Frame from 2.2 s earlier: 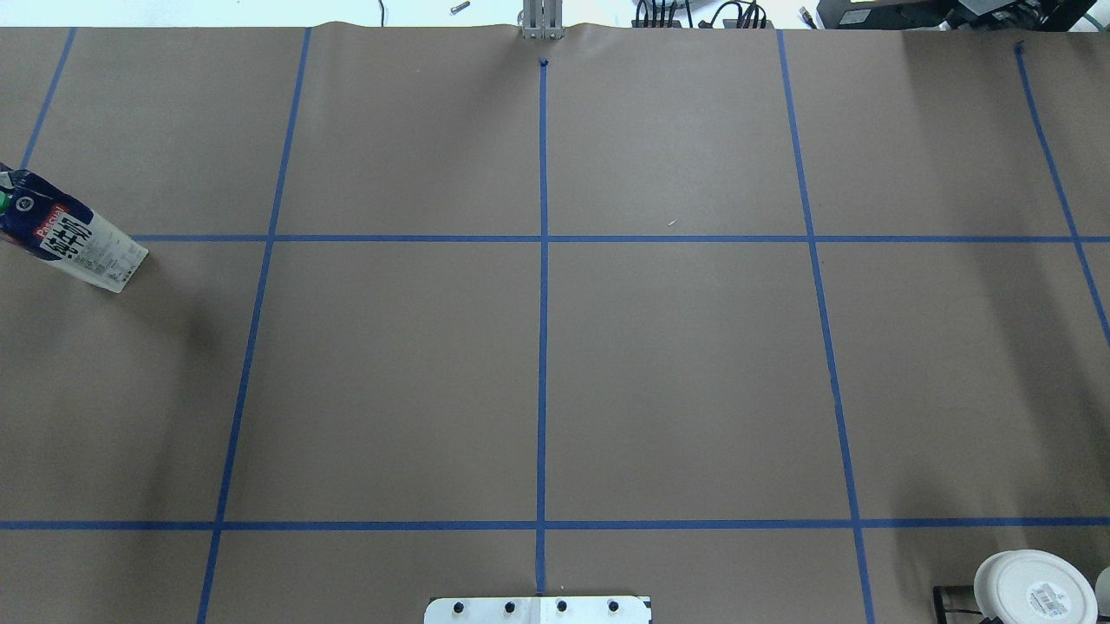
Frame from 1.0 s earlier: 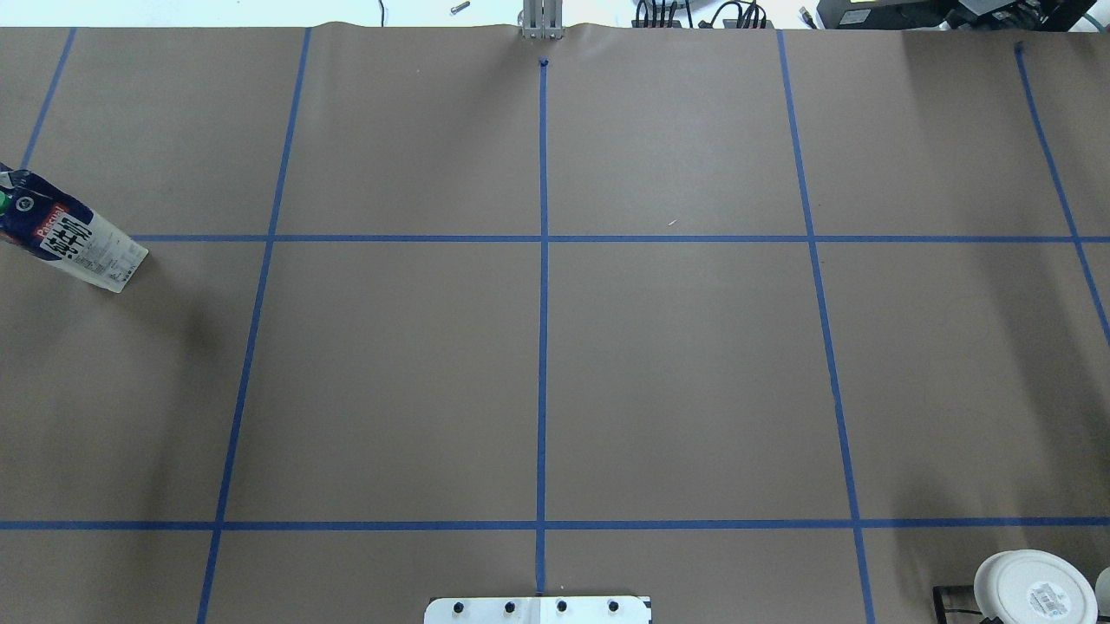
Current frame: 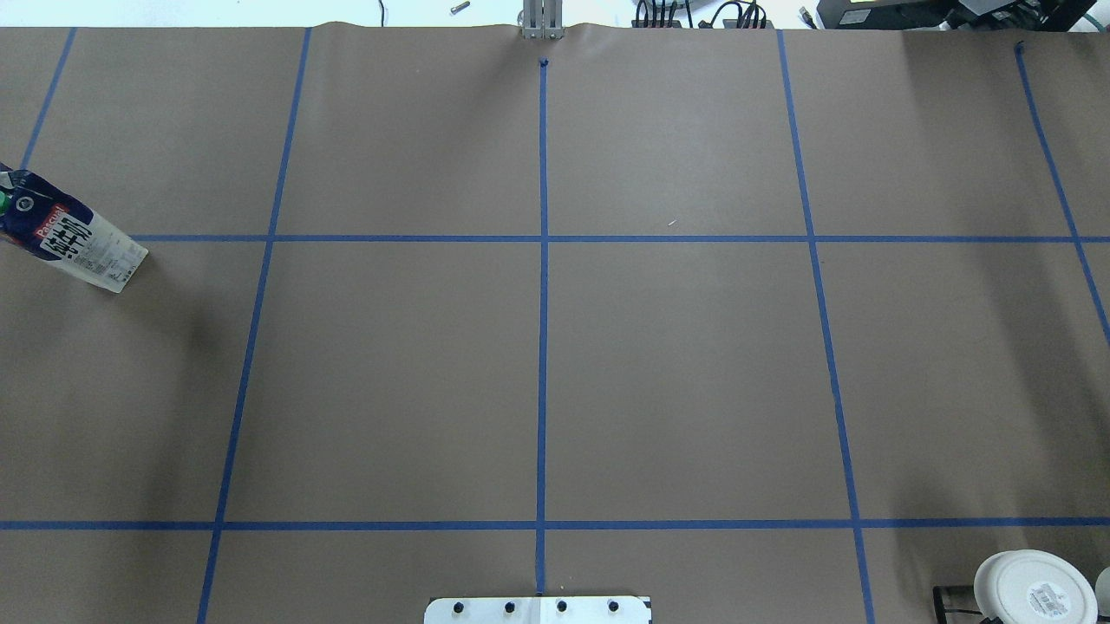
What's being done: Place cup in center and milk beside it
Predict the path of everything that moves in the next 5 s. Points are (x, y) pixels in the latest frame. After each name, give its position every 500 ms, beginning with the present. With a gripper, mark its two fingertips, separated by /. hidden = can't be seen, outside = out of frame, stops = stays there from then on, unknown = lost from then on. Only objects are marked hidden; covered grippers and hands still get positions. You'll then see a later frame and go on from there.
white mug: hidden hidden hidden hidden hidden hidden hidden hidden hidden (1061, 240) (912, 131)
robot's right gripper: outside outside outside outside outside outside outside outside outside outside (948, 115)/(951, 115)

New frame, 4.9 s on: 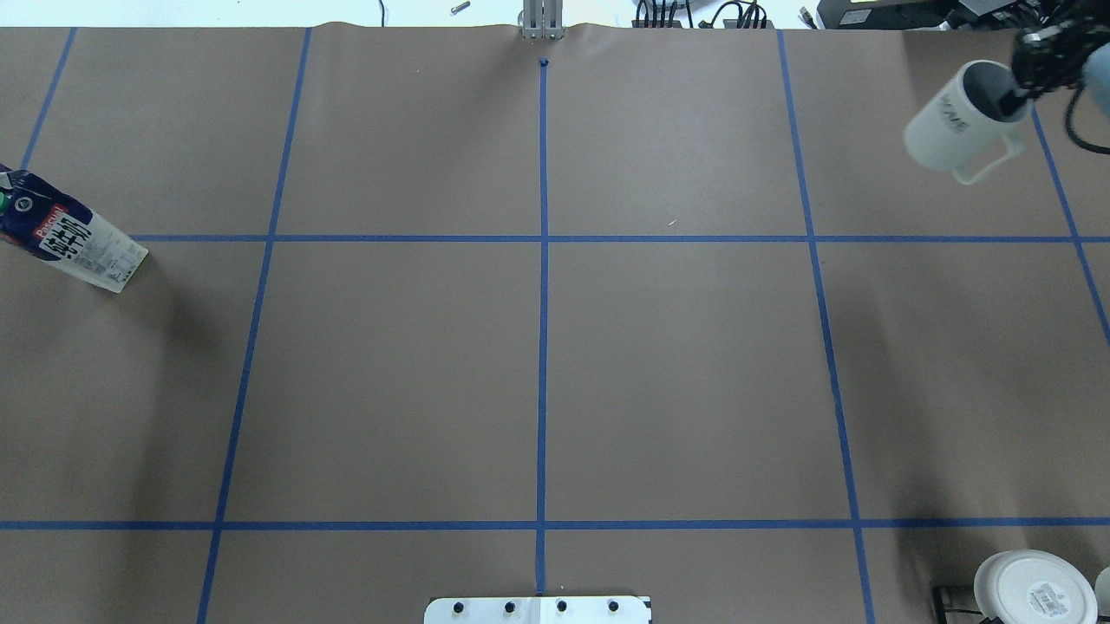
white mug: (963, 123) (726, 161) (610, 199) (582, 226) stops
robot's left gripper: outside outside outside outside outside outside outside outside/(13, 200) outside/(7, 214) outside/(7, 221) outside/(17, 215)
robot's right gripper: (1007, 115)/(1010, 115) (756, 156)/(760, 156) (644, 197)/(647, 197) (609, 226)/(612, 226) (580, 220)/(611, 222) (578, 157)/(645, 168) (682, 130)/(750, 144) (756, 132)/(822, 141) (753, 138)/(818, 146) (744, 140)/(810, 147) (744, 143)/(809, 150)

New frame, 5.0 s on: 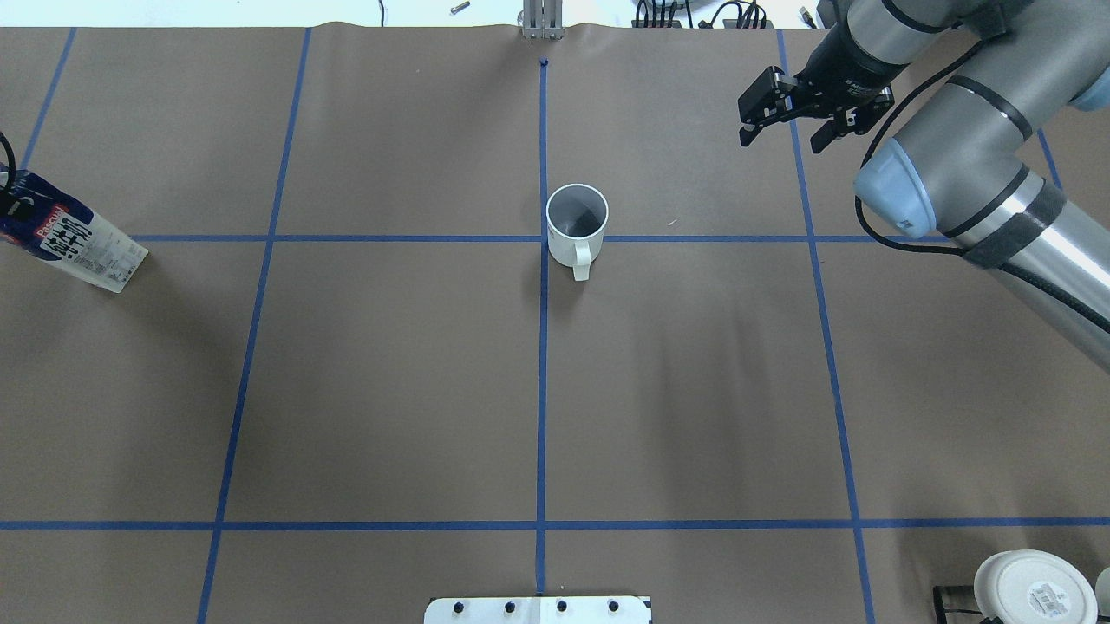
blue and white milk carton: (66, 231) (66, 231) (66, 231) (78, 214) (106, 172) (209, 151) (408, 181) (472, 193) (490, 197) (508, 201) (517, 203)
robot's left gripper: outside/(18, 215) outside/(30, 219) outside/(40, 230) (7, 205)/(35, 222) (21, 149)/(52, 163) (167, 116)/(204, 122) (377, 153)/(415, 154) (452, 170)/(488, 170) (482, 189)/(518, 189) (481, 186)/(534, 184) (433, 135)/(504, 127)
robot's right gripper: (745, 143)/(810, 150) (748, 144)/(813, 151) (749, 142)/(814, 149) (751, 140)/(816, 148) (754, 141)/(819, 149) (760, 143)/(825, 150) (766, 147)/(831, 155) (767, 150)/(832, 157) (765, 152)/(830, 159) (763, 153)/(828, 160) (774, 146)/(840, 151)

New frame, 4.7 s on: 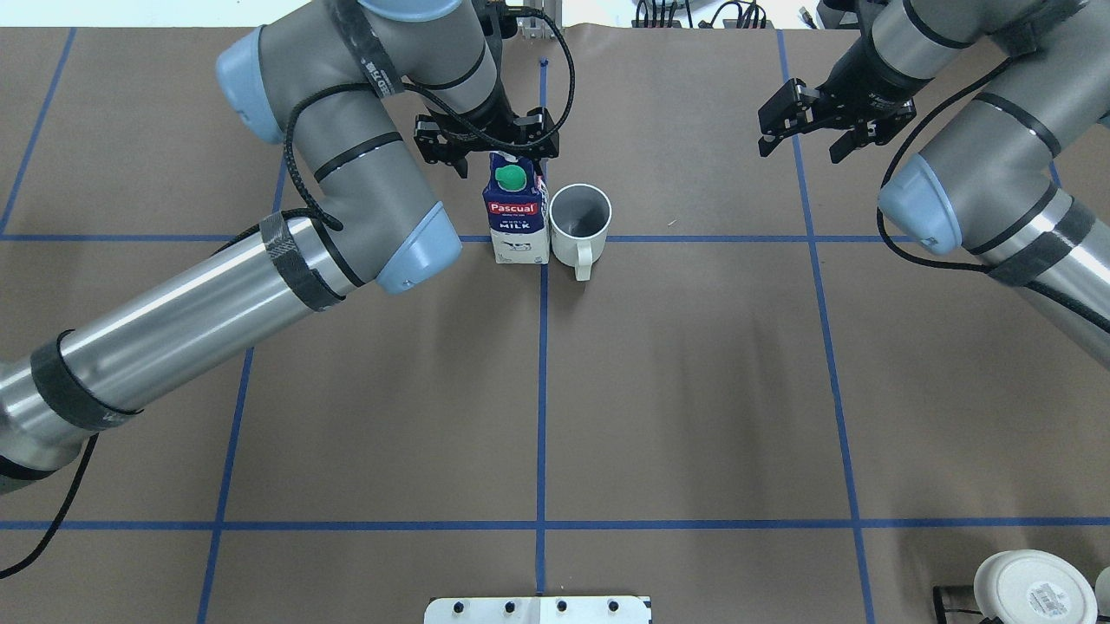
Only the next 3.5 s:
robot's left gripper: (466, 171)/(536, 167) (366, 119)/(437, 106) (114, 105)/(187, 95) outside outside outside stops
robot's right gripper: (765, 151)/(830, 158) (801, 143)/(867, 149) (897, 114)/(964, 126) (1037, 123)/outside outside outside outside outside

